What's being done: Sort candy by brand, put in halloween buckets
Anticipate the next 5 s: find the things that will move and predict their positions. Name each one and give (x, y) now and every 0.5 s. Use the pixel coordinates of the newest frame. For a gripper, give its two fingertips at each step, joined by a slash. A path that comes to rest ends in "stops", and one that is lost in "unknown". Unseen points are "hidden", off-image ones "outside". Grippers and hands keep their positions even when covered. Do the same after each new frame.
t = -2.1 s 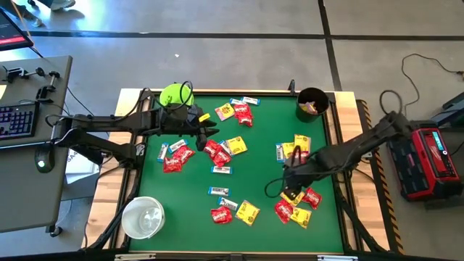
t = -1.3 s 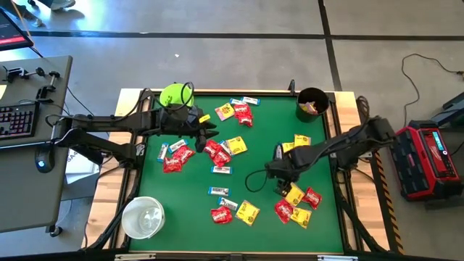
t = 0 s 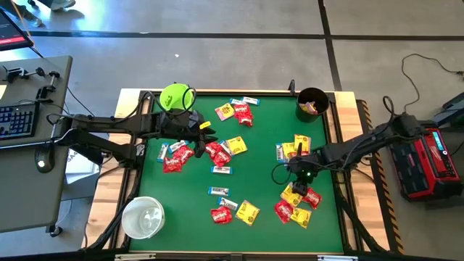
yellow candy packet: (292, 194) (290, 197) (289, 200) (287, 200) (285, 201) (278, 192) (271, 181) (266, 174) hidden hidden hidden
robot's left gripper: (216, 133)/(218, 138) (216, 132)/(218, 137) (215, 131)/(218, 136) (215, 130)/(218, 134) (216, 132)/(218, 137) (216, 134)/(218, 139) (221, 145)/(224, 150) (228, 157)/(230, 161) stops
robot's right gripper: (292, 193)/(295, 187) (287, 192)/(288, 185) (287, 197)/(288, 190) (287, 199)/(287, 195) (284, 192)/(284, 192) (274, 174)/(274, 174) (267, 162)/(267, 162) (265, 182)/(268, 174) (255, 181)/(259, 170) (257, 176)/(259, 172) (247, 179)/(248, 178)

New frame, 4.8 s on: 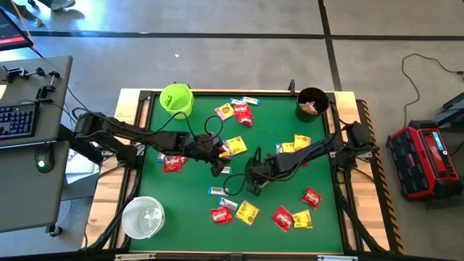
robot's left gripper: (228, 156)/(230, 161) (228, 153)/(230, 159) (228, 152)/(230, 158) (227, 146)/(230, 151) (226, 138)/(229, 143) (224, 138)/(227, 143) (224, 137)/(227, 142) (224, 137)/(227, 142) (223, 137)/(227, 142) (222, 132)/(225, 137) (217, 119)/(218, 120)
robot's right gripper: (252, 177)/(253, 176) (246, 171)/(246, 171) (256, 143)/(256, 143) (297, 99)/(297, 99) (311, 88)/(311, 88) (308, 88)/(308, 88) (307, 95)/(307, 95) (307, 102)/(307, 102) (305, 106)/(310, 106) (301, 94)/(308, 93) (291, 96)/(291, 96)

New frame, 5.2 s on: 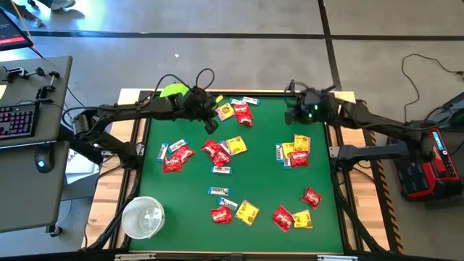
robot's left gripper: (218, 114)/(218, 114) (221, 114)/(222, 116) (222, 112)/(225, 118) (222, 116)/(224, 121) (223, 115)/(223, 116) (222, 107)/(222, 107) (221, 99)/(222, 102) (221, 105)/(223, 108) (220, 103)/(223, 109) (219, 108)/(221, 114) (218, 111)/(219, 114)
robot's right gripper: (287, 106)/(288, 106) (285, 119)/(285, 119) stops

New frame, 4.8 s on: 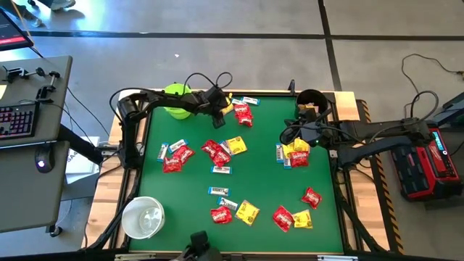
yellow and pink candy packet: (224, 107) (222, 107) (227, 120) (232, 132) (236, 142) (237, 144) (239, 144) (245, 142) hidden hidden (308, 108)
robot's left gripper: (219, 109)/(221, 115) (217, 112)/(217, 112) (222, 121)/(222, 121) (227, 134)/(227, 134) (232, 151)/(232, 151) (235, 157)/(235, 157) (236, 146)/(236, 149) (232, 116)/(233, 123) stops
robot's right gripper: (284, 121)/(284, 121) (284, 121)/(284, 121) (272, 130)/(274, 126) (246, 138)/(249, 128) (241, 150)/(243, 141) (241, 153)/(241, 152) (241, 154)/(241, 153) (249, 134)/(249, 134) (295, 101)/(295, 101) (307, 101)/(307, 101) (309, 104)/(310, 105)

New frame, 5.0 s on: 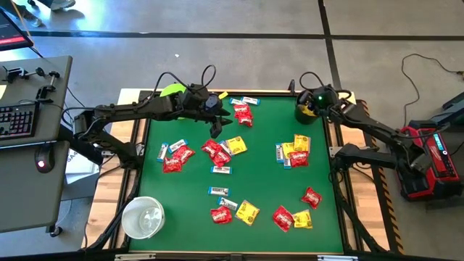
yellow candy packet: (302, 144) (302, 144) (302, 144) (302, 144) (302, 144) (302, 144) (302, 143) (302, 143) hidden hidden (312, 104)
robot's left gripper: (230, 115)/(232, 121) (230, 115)/(232, 121) (228, 117)/(230, 124) (229, 120)/(231, 126) (230, 132)/(232, 138) stops
robot's right gripper: (309, 104)/(310, 105) (308, 102)/(312, 104) (301, 105)/(302, 105) (298, 128)/(298, 128) (296, 141)/(304, 140) (291, 138)/(299, 137) (294, 139)/(296, 139) (287, 134)/(287, 134) (280, 121)/(280, 121) (306, 100)/(306, 100) (319, 93)/(319, 93)

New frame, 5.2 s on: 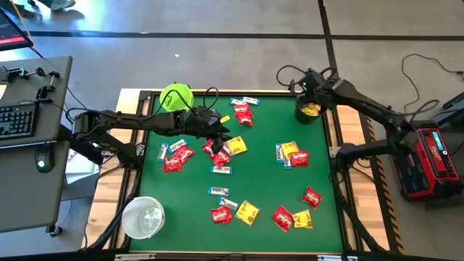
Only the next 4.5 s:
robot's left gripper: (230, 132)/(232, 138) (230, 132)/(232, 138) (230, 132)/(232, 138) (228, 133)/(230, 139) (228, 134)/(231, 140) (230, 155)/(231, 160) (230, 158)/(231, 162) (229, 165)/(230, 168) stops
robot's right gripper: (318, 95)/(318, 95) (308, 103)/(308, 103) (302, 105)/(308, 103) (305, 108)/(305, 108) (302, 104)/(302, 104) (304, 100)/(304, 100) (307, 98)/(307, 98) (306, 106)/(308, 106) stops

